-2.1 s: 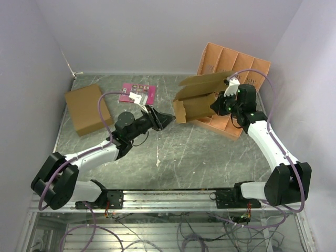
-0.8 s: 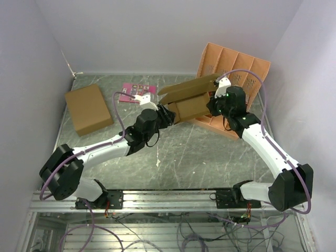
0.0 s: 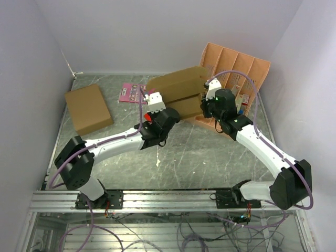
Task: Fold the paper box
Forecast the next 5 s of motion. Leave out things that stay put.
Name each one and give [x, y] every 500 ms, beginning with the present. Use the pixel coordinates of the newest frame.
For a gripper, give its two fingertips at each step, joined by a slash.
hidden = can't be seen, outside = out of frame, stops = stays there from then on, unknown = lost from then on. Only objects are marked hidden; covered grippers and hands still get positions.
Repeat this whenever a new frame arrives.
brown cardboard box with lid: [178, 94] [178, 101] [178, 104] [178, 109] [180, 122] [181, 131] stops
robot's left gripper: [164, 114]/[164, 114] [159, 116]/[165, 115] [158, 117]/[166, 115] [160, 124]/[169, 124] [140, 123]/[154, 124] [130, 130]/[141, 127] [138, 134]/[149, 129] [141, 125]/[151, 118] [141, 116]/[150, 111] [143, 121]/[152, 116] [145, 120]/[148, 119]
robot's right gripper: [201, 106]/[202, 105] [197, 109]/[198, 109] [197, 110]/[198, 110] [196, 113]/[197, 113] [200, 129]/[201, 128] [203, 141]/[204, 141] [200, 139]/[207, 138] [200, 135]/[211, 131] [208, 128]/[215, 122] stops

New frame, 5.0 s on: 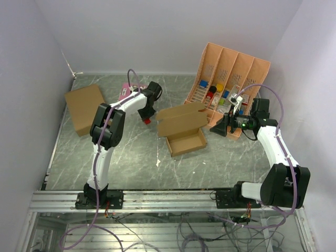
small red block: [146, 119] [134, 126] [161, 132] hidden hidden hidden hidden [183, 144] stops
robot's left gripper: [145, 120]/[148, 119] [129, 124]/[133, 122] [159, 132]/[163, 133] [183, 133]/[186, 135] [188, 140]/[191, 143] [184, 140]/[188, 144] [182, 139]/[187, 146] [161, 126]/[174, 135] [144, 127]/[155, 128] [154, 128]/[160, 129] [157, 125]/[161, 126]
robot's right gripper: [210, 129]/[216, 123] [210, 130]/[216, 123] [210, 130]/[216, 123] [211, 130]/[217, 123] [212, 129]/[218, 123] [212, 129]/[218, 123] [213, 129]/[219, 123] [213, 129]/[218, 114] [207, 120]/[211, 111] [203, 118]/[205, 114] [203, 116]/[204, 114]

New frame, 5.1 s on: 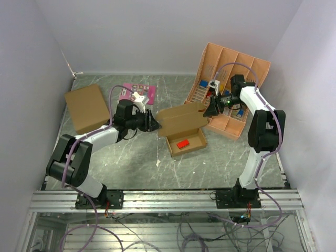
brown cardboard box with lid: [182, 130] [182, 129] [180, 127] [177, 125] [175, 122] [172, 121] [171, 125] [172, 129] [172, 131] [172, 133] [172, 135]
small red block: [183, 144] [181, 143] [179, 143] [174, 142] [171, 139] [168, 137] [167, 140] [167, 143] [167, 144] stops
robot's left gripper: [157, 126]/[161, 127] [159, 127]/[159, 127] [159, 124]/[159, 124] [158, 121]/[158, 121] [157, 119]/[157, 119] [155, 117]/[155, 117] [153, 121]/[153, 121] [153, 126]/[153, 126] [153, 127]/[153, 127] [153, 130]/[153, 130] [154, 133]/[154, 133]
robot's right gripper: [203, 116]/[204, 114] [202, 116]/[202, 116] [202, 117]/[202, 116] [195, 115]/[196, 115] [193, 113]/[193, 113] [191, 115]/[191, 115] [189, 118]/[190, 118] [189, 122]/[190, 122] [189, 126]/[190, 125] [189, 128]/[190, 127] [189, 130]/[190, 130]

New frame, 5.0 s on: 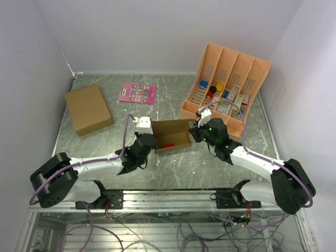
brown cardboard box with lid: [172, 135] [172, 137] [172, 140] [172, 141] [172, 142] [172, 142] [172, 142] [172, 142] [172, 142] [171, 142] [171, 145]
robot's left gripper: [154, 133]/[154, 133] [154, 136]/[154, 136] [155, 140]/[155, 140] [155, 143]/[155, 143] [155, 145]/[155, 145] [154, 145]/[156, 145] [154, 145]/[156, 145] [153, 148]/[155, 148] [161, 157]/[165, 158] [166, 117]/[167, 118] [162, 140]/[163, 140]
robot's right gripper: [189, 130]/[190, 130] [189, 132]/[190, 132] [189, 135]/[190, 134] [189, 137]/[189, 137] [188, 140]/[190, 139] [188, 142]/[193, 139] [191, 140]/[199, 135] [196, 140]/[201, 133] [191, 132]/[193, 125] [182, 128]/[182, 127] [182, 135]/[182, 135]

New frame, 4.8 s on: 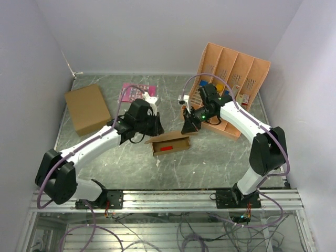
brown cardboard box with lid: [171, 143] [172, 147] [172, 149] [172, 147] [172, 146] [172, 146] [172, 146] [174, 149] stops
robot's left gripper: [163, 132]/[164, 132] [159, 153]/[159, 153] [160, 154]/[161, 154] [160, 146]/[162, 146] [158, 150]/[159, 150] [150, 142]/[158, 142] [144, 146]/[155, 144] [143, 147]/[154, 144] [145, 149]/[154, 144] [150, 156]/[160, 150] [156, 154]/[164, 148]
robot's right gripper: [182, 133]/[182, 132] [185, 144]/[185, 143] [185, 148]/[185, 148] [184, 145]/[184, 144] [184, 144]/[184, 144] [189, 139]/[191, 135] [187, 142]/[188, 141] [188, 140]/[189, 139] stops

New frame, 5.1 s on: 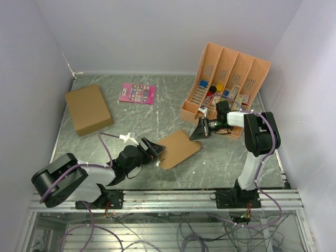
brown cardboard box with lid: [177, 149] [177, 147] [176, 145] [176, 142] [174, 140] [171, 138] [171, 137] [171, 137] [171, 134] [173, 131] [174, 140]
robot's left gripper: [157, 153]/[165, 147] [159, 149]/[164, 145] [159, 147]/[163, 142] [157, 146]/[161, 140] [153, 142]/[156, 134] [154, 144]/[156, 135] [155, 143]/[157, 134] [155, 143]/[156, 133] [147, 146]/[150, 132] [132, 139]/[141, 131] [133, 143]/[143, 138]
robot's right gripper: [190, 139]/[190, 139] [190, 139]/[191, 139] [193, 134]/[196, 133] [199, 132]/[201, 118] [185, 155]/[180, 134] [178, 153]/[176, 133] [174, 147]/[174, 134] [174, 144]/[174, 134] [176, 142]/[177, 133] [175, 134]/[177, 127] [174, 146]/[176, 146]

